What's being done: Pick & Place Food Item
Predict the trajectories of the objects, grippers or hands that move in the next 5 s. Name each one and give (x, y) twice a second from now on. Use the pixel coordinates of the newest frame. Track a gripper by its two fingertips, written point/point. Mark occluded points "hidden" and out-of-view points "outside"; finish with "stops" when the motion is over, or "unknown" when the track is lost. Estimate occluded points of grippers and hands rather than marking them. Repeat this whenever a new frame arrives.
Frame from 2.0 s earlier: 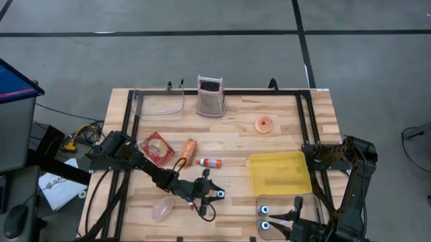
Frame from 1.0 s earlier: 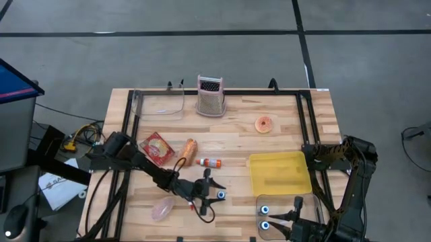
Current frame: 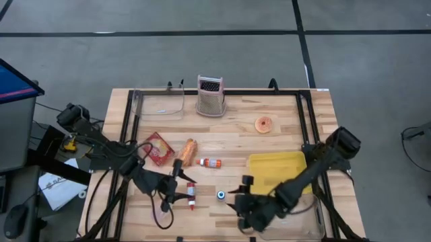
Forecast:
small white bottle with blue cap: (221, 196) (221, 196) (221, 196) (221, 195) (223, 194) (240, 184) (273, 190) (276, 202) (276, 209) (276, 211) (276, 218)
robot's left gripper: (196, 182)/(192, 195) (190, 177)/(187, 189) (189, 176)/(187, 188) (189, 176)/(187, 189) (190, 174)/(187, 187) (194, 160)/(194, 173) (195, 156)/(195, 170) (195, 159)/(195, 173) stops
robot's right gripper: (227, 202)/(227, 192) (221, 196)/(223, 184) (220, 200)/(221, 189) (219, 200)/(220, 189) (217, 197)/(217, 192) (239, 186)/(240, 180) (273, 191)/(274, 185) (279, 203)/(281, 198) (273, 208)/(275, 203) (273, 209)/(275, 204) (275, 221)/(276, 216)

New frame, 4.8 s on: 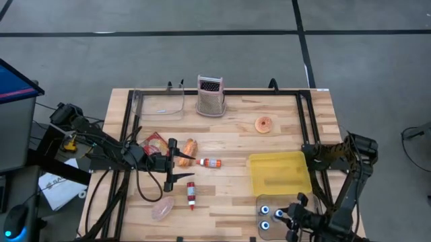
small white bottle with blue cap: (277, 215) (274, 222) stops
robot's left gripper: (196, 160)/(195, 174) (196, 160)/(195, 174) (196, 160)/(195, 174) (196, 160)/(195, 174) (196, 160)/(195, 174) (196, 160)/(195, 174) (196, 160)/(195, 174) (196, 156)/(196, 169) (194, 157)/(194, 169) (192, 154)/(193, 166) (189, 151)/(190, 163)
robot's right gripper: (276, 215)/(278, 210) (273, 224)/(274, 219) (274, 226)/(277, 216) (273, 229)/(276, 218) (272, 231)/(275, 220) (271, 229)/(274, 218) (271, 225)/(273, 214) (264, 206)/(266, 194) (233, 187)/(233, 175) (210, 172)/(209, 162) (199, 171)/(199, 162)

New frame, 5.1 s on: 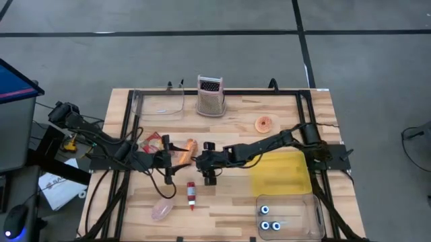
orange sauce bottle: hidden hidden hidden hidden hidden hidden hidden hidden (226, 174) hidden (213, 193)
robot's right gripper: (198, 170)/(198, 161) (198, 166)/(199, 157) (206, 167)/(207, 159) (215, 172)/(215, 165) (217, 174)/(217, 165) (211, 176)/(211, 166) (209, 180)/(209, 170) (211, 177)/(211, 168) (213, 175)/(213, 173) (208, 176)/(208, 176) (212, 182)/(212, 181)

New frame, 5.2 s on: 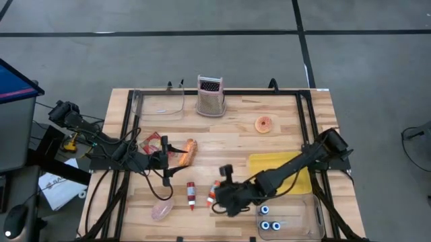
orange sauce bottle: (213, 193) (213, 193) (213, 193) (213, 193) (213, 193) (212, 193) (215, 191) (234, 187) (269, 186) (287, 188) (284, 186)
robot's right gripper: (215, 190)/(215, 190) (216, 213)/(212, 208) (211, 213)/(205, 206) (210, 212)/(204, 206) (212, 202)/(207, 197) (211, 201)/(208, 198) (204, 203)/(201, 200) (221, 193)/(219, 188) (269, 182)/(270, 177) (290, 200)/(290, 195) (284, 202)/(284, 196)

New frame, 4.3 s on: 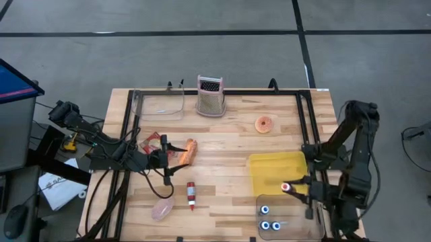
orange sauce bottle: (288, 188) (285, 187) (282, 185) (278, 175) (272, 161) (266, 146) (246, 155) (223, 169) (226, 171) (215, 176) (220, 178)
robot's left gripper: (188, 151)/(189, 163) (189, 150)/(190, 163) (190, 151)/(192, 163) (190, 150)/(192, 163) (190, 150)/(192, 163) (192, 148)/(193, 160) (193, 148)/(194, 161) (194, 152)/(194, 165) (194, 154)/(194, 167) (197, 157)/(197, 170) (198, 158)/(198, 170)
robot's right gripper: (283, 190)/(284, 184) (288, 205)/(288, 199) (281, 192)/(282, 187) (274, 178)/(276, 173) (267, 166)/(270, 161) (261, 145)/(264, 142) (246, 134)/(249, 130) (219, 174)/(217, 168) (225, 174)/(223, 169) (214, 178)/(213, 174) (218, 180)/(216, 176)

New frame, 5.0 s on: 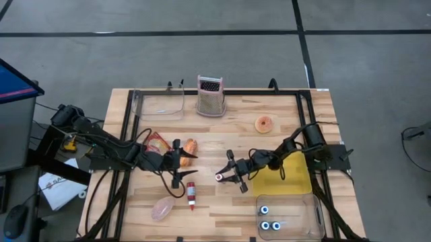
robot's left gripper: (198, 158)/(198, 170) (200, 162)/(200, 174) (204, 166)/(203, 178) (211, 170)/(210, 180) (213, 172)/(213, 175) (213, 175)/(213, 177) (217, 175)/(217, 176) (219, 175)/(219, 175) (219, 174)/(219, 175) (217, 174)/(217, 178) (197, 177)/(195, 183)
robot's right gripper: (218, 180)/(216, 176) (218, 179)/(216, 175) (218, 180)/(217, 176) (218, 179)/(217, 175) (218, 179)/(216, 175) (218, 178)/(216, 174) (218, 178)/(217, 174) (218, 178)/(216, 171) (216, 175)/(214, 164) (216, 173)/(214, 162) (219, 172)/(217, 161)

